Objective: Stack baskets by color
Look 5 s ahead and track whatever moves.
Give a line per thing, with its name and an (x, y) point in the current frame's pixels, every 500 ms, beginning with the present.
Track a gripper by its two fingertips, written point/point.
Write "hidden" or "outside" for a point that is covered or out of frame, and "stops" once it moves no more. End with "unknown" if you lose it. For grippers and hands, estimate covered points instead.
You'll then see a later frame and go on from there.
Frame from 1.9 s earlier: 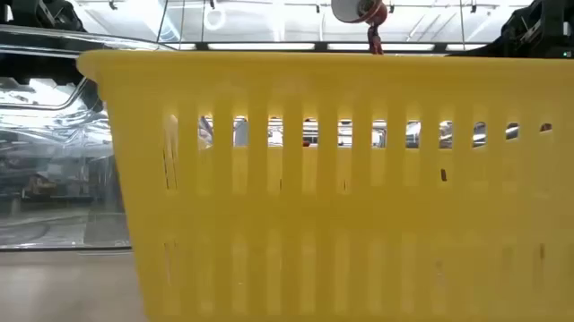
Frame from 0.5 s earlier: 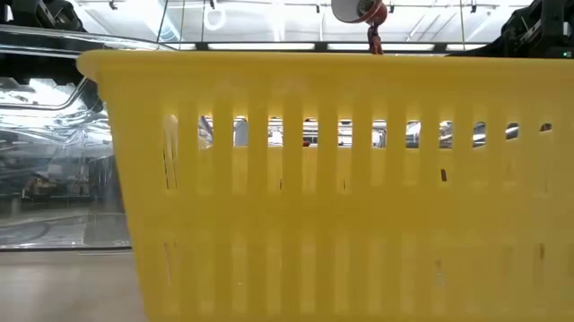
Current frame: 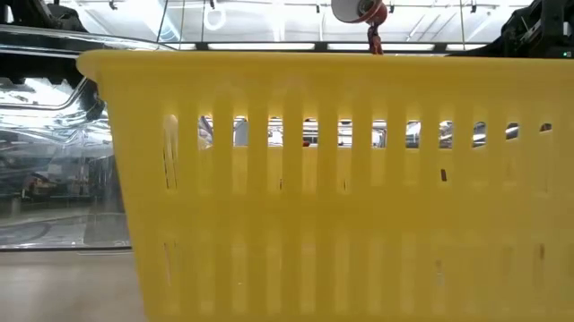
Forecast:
left gripper: (126, 89)/(126, 89) (130, 89)/(130, 89) (141, 83)/(138, 85) (151, 78)/(145, 80) (161, 72)/(152, 76) (165, 94)/(175, 93) (185, 119)/(203, 116) (208, 130)/(230, 125) (194, 122)/(217, 119) (190, 122)/(209, 122) (196, 139)/(212, 139)

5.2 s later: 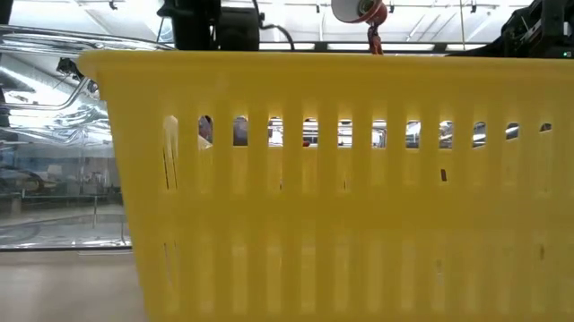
left gripper: (196, 148)/(212, 148) (199, 148)/(208, 148) (205, 120)/(214, 120) (235, 90)/(243, 89) (302, 57)/(310, 54) (357, 71)/(373, 65) (378, 96)/(396, 91) (392, 122)/(408, 116) (405, 147)/(421, 142) (396, 115)/(408, 111) (381, 69)/(388, 66)
right gripper: (444, 57)/(446, 61) (444, 57)/(446, 61) (444, 57)/(446, 61) (444, 52)/(446, 56) (445, 38)/(446, 44) (446, 53)/(448, 60) (445, 58)/(447, 65) stops

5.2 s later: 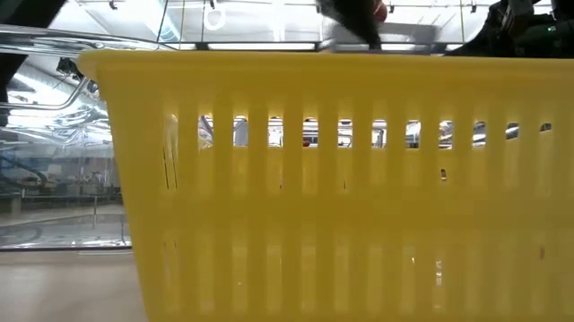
clear plastic bin: (79, 141) (79, 141) (79, 141) (79, 141) (79, 141) (79, 141) (79, 141) (79, 141) (79, 141) (78, 141) (91, 82)
gray basket: (383, 55) (313, 95) (243, 135) (226, 150) (226, 164) stops
left gripper: (375, 50)/(380, 48) (291, 83)/(296, 82) (207, 117)/(212, 117) (188, 130)/(194, 130) (187, 114)/(205, 112) (179, 72)/(197, 70) (112, 57)/(130, 55) (54, 55)/(72, 53) (35, 106)/(49, 103) (6, 145)/(11, 141) (20, 68)/(27, 65)
right gripper: (441, 56)/(443, 63) (440, 56)/(442, 63) (440, 56)/(441, 63) (441, 56)/(443, 63) (443, 56)/(445, 63) (443, 56)/(445, 63) (439, 40)/(440, 46) (436, 27)/(437, 33) stops

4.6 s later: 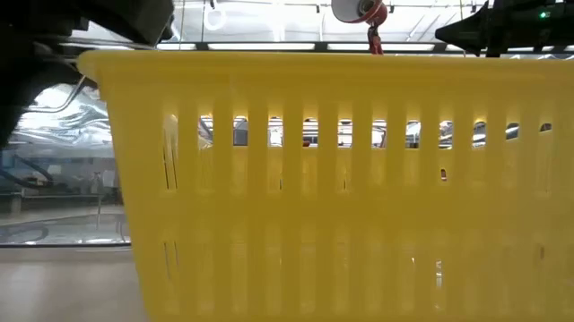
clear plastic bin: (77, 141) (94, 67) (197, 55) (267, 72) (298, 103) (303, 139) (303, 151) stops
left gripper: (0, 152)/(3, 148) (25, 46)/(33, 45) (176, 46)/(185, 44) (256, 64)/(265, 63) (280, 94)/(289, 94) (280, 116)/(289, 116) (276, 101)/(292, 99) (278, 67)/(291, 64) (285, 70)/(296, 64) (291, 72)/(300, 64) (275, 65)/(284, 56)
right gripper: (435, 30)/(436, 37) (435, 30)/(436, 37) (435, 31)/(436, 38) (434, 33)/(435, 39) (433, 38)/(434, 45) (428, 46)/(429, 53) (428, 56)/(431, 62) (435, 61)/(440, 69) (457, 82)/(469, 87) (480, 103)/(498, 106) (513, 144)/(539, 144)

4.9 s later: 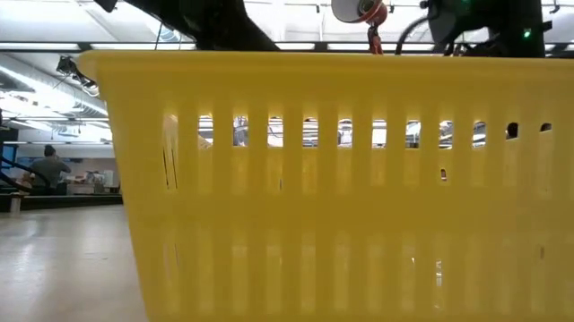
clear plastic bin: hidden hidden hidden hidden hidden hidden hidden (486, 139) (465, 94) (408, 64) (346, 53)
left gripper: (283, 70)/(291, 61) (247, 48)/(254, 38) (216, 23)/(214, 8) (184, 33)/(179, 17) (157, 44)/(149, 28) (139, 76)/(148, 55) (139, 67)/(145, 45) (139, 61)/(143, 39) (125, 97)/(143, 52) (107, 112)/(129, 72) (104, 114)/(126, 76)
right gripper: (513, 141)/(538, 141) (511, 157)/(543, 157) (509, 157)/(541, 157) (509, 158)/(541, 158) (509, 161)/(541, 161) (511, 174)/(525, 174) (507, 154)/(516, 154) (486, 119)/(493, 119) (441, 76)/(448, 76) (373, 46)/(381, 46) (314, 37)/(322, 37)

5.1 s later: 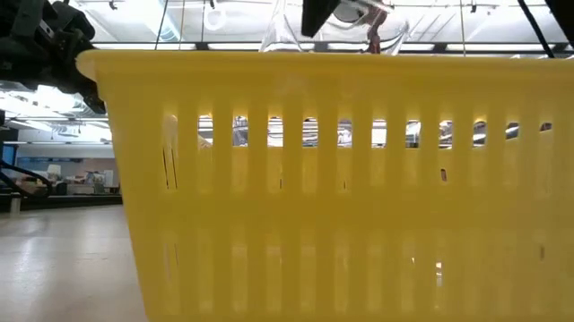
clear plastic bin: (334, 52) (328, 78) (337, 100) (353, 116) (352, 125) stops
right gripper: (303, 36)/(311, 37) (305, 65)/(313, 65) (316, 86)/(323, 86) (329, 91)/(340, 91) (328, 72)/(346, 72) (318, 21)/(330, 23) (409, 54)/(422, 54) (487, 76)/(503, 75) (543, 104)/(561, 102) (546, 124)/(564, 122) (546, 132)/(564, 130)

